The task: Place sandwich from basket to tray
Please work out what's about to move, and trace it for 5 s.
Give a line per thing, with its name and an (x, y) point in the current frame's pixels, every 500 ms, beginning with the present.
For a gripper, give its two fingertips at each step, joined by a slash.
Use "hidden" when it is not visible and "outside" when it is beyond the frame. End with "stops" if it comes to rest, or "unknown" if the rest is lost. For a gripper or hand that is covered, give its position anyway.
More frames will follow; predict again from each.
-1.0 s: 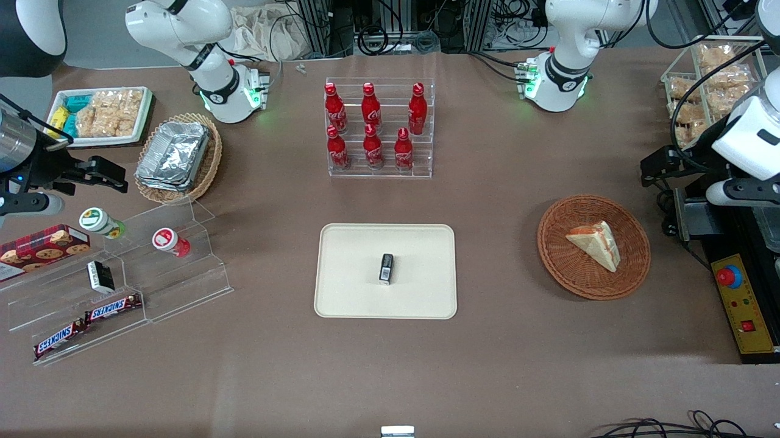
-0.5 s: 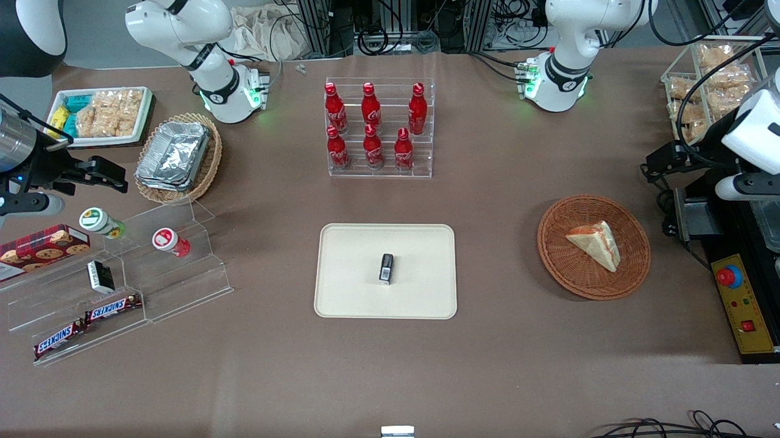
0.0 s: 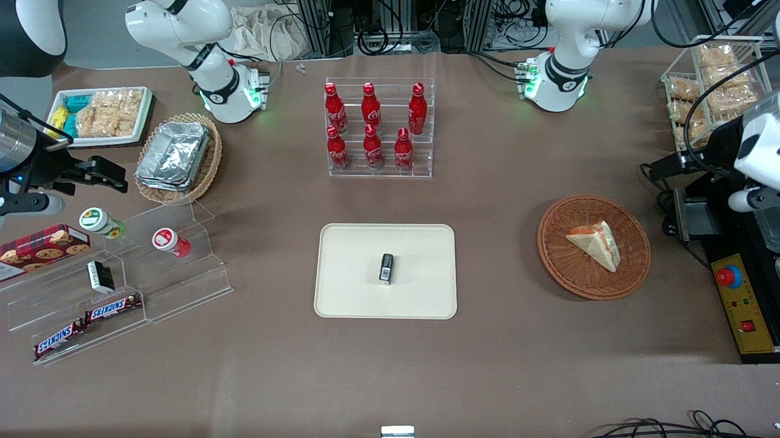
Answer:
triangular sandwich: (596, 243) (596, 243) (596, 244) (597, 244) (601, 241) (606, 224) (496, 249) (446, 273) (440, 275) (433, 272) (428, 269)
right gripper: (656, 180)/(652, 167) (625, 220)/(617, 213) (615, 233)/(613, 223) (606, 245)/(609, 232) (599, 252)/(608, 237) (597, 231)/(609, 219) (489, 250)/(504, 246) (438, 277)/(455, 275) (432, 280)/(449, 278) (425, 277)/(443, 277) (422, 268)/(448, 273)

